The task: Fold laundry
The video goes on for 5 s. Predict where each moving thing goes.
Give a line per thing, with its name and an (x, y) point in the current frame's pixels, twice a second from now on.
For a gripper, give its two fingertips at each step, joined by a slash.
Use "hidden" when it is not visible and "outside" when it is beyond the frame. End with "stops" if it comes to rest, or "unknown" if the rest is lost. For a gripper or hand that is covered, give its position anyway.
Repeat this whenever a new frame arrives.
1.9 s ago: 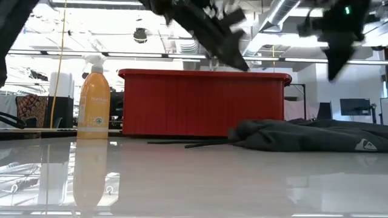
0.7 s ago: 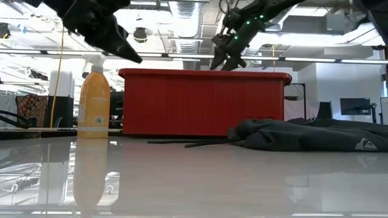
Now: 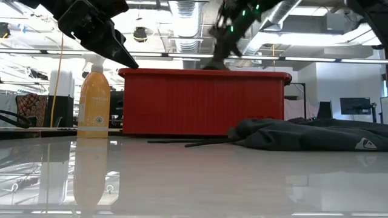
green button-up shirt: (213, 94) (228, 46) (277, 64) (284, 106) (270, 123) (267, 128) (267, 129) (259, 128) (173, 136) (149, 138) (149, 138)
left gripper: (138, 67)/(135, 69) (146, 58)/(142, 60) (149, 28)/(147, 32) (153, 25)/(154, 32) (169, 12)/(169, 24) (184, 37)/(171, 50) (181, 61)/(174, 67) (135, 74)/(129, 77) (30, 108)/(24, 110) (6, 119)/(0, 121) (7, 120)/(1, 122)
right gripper: (212, 65)/(216, 67) outside outside outside (205, 22)/(208, 26) (186, 47)/(189, 52) (172, 51)/(176, 57) (185, 53)/(189, 59) (237, 103)/(250, 107) (222, 116)/(236, 120) (205, 104)/(213, 108)

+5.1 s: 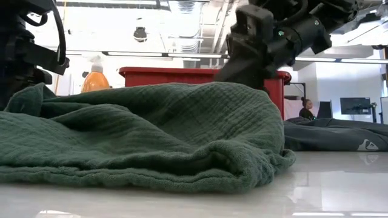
green button-up shirt: (149, 138) (153, 139) (173, 88) (166, 60) (148, 110) (134, 124) (137, 124) (144, 125) (167, 127) (189, 130) (196, 133)
left gripper: (7, 120)/(1, 122) (27, 115)/(21, 117) (94, 30)/(89, 34) outside outside (18, 37)/(12, 40) (18, 38)/(12, 41) (18, 39)/(12, 42) outside outside (6, 60)/(1, 63)
right gripper: (202, 101)/(209, 105) (199, 97)/(204, 101) (206, 5)/(210, 9) outside (189, 24)/(193, 30) (206, 81)/(213, 86) (214, 87)/(220, 90) (221, 92)/(227, 94) outside outside (357, 80)/(367, 82)

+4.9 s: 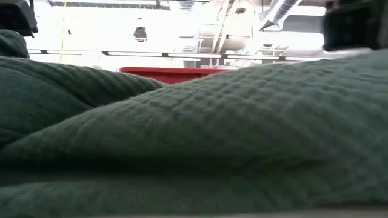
green button-up shirt: (194, 136) (203, 118) (194, 139) (194, 139) (194, 139) (194, 139) (194, 138) (176, 124) (167, 109) (170, 124) (170, 126)
left gripper: (6, 61)/(1, 64) (5, 57)/(0, 60) (5, 57)/(0, 60) (6, 56)/(1, 59) (6, 56)/(1, 59) (6, 56)/(1, 59) (6, 57)/(1, 60) (6, 51)/(1, 54) (7, 47)/(2, 50) (6, 50)/(1, 53) (6, 50)/(1, 53)
right gripper: (371, 91)/(381, 92) (303, 38)/(312, 41) outside outside (146, 90)/(154, 95) (150, 109)/(158, 112) (155, 118)/(159, 120) (149, 65)/(154, 67) (178, 36)/(183, 38) (182, 121)/(189, 122) (113, 84)/(127, 95)

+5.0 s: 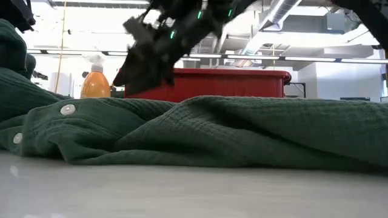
green button-up shirt: (170, 126) (170, 126) (179, 130) (187, 135) (192, 134) stops
left gripper: (6, 50)/(1, 53) (6, 50)/(1, 53) (7, 71)/(1, 74) (7, 92)/(1, 95) (7, 101)/(1, 104) (7, 102)/(1, 105) (7, 103)/(1, 106) (8, 102)/(1, 105) (17, 96)/(4, 99) (42, 77)/(14, 80) (55, 74)/(22, 76)
right gripper: (113, 84)/(127, 95) (118, 118)/(126, 121) (173, 111)/(181, 114) (228, 103)/(236, 106) (222, 96)/(232, 99) (176, 90)/(187, 93) (129, 102)/(140, 105) (117, 98)/(123, 101) (86, 55)/(91, 58) (77, 55)/(82, 59) (74, 56)/(79, 60)

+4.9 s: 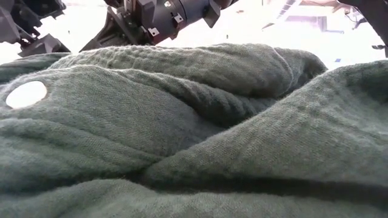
green button-up shirt: (194, 133) (194, 133) (194, 133) (193, 134) (192, 136) (192, 134) (196, 114) (200, 95) (202, 77) (196, 70) (190, 68)
left gripper: (61, 71)/(24, 74) (30, 83)/(12, 86) (19, 79)/(11, 81) (11, 62)/(5, 66) (5, 60)/(0, 63) (5, 65)/(0, 69) outside outside outside outside outside
right gripper: (73, 56)/(78, 59) (79, 58)/(84, 62) (88, 60)/(93, 64) (146, 66)/(152, 69) (255, 83)/(264, 84) (348, 93)/(360, 95) (331, 60)/(341, 62) (314, 27)/(322, 28) (301, 0)/(307, 2) outside outside

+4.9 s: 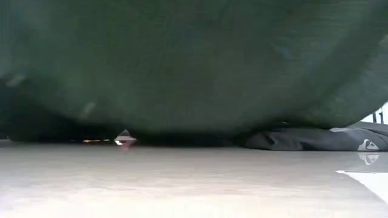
green button-up shirt: (191, 64) (186, 86) (180, 109) (176, 127) (176, 127) (177, 129) (183, 139) (189, 149) (194, 158) stops
right gripper: outside outside outside (327, 86)/(331, 87) (376, 119)/(384, 120) outside outside outside outside outside (269, 91)/(273, 91)

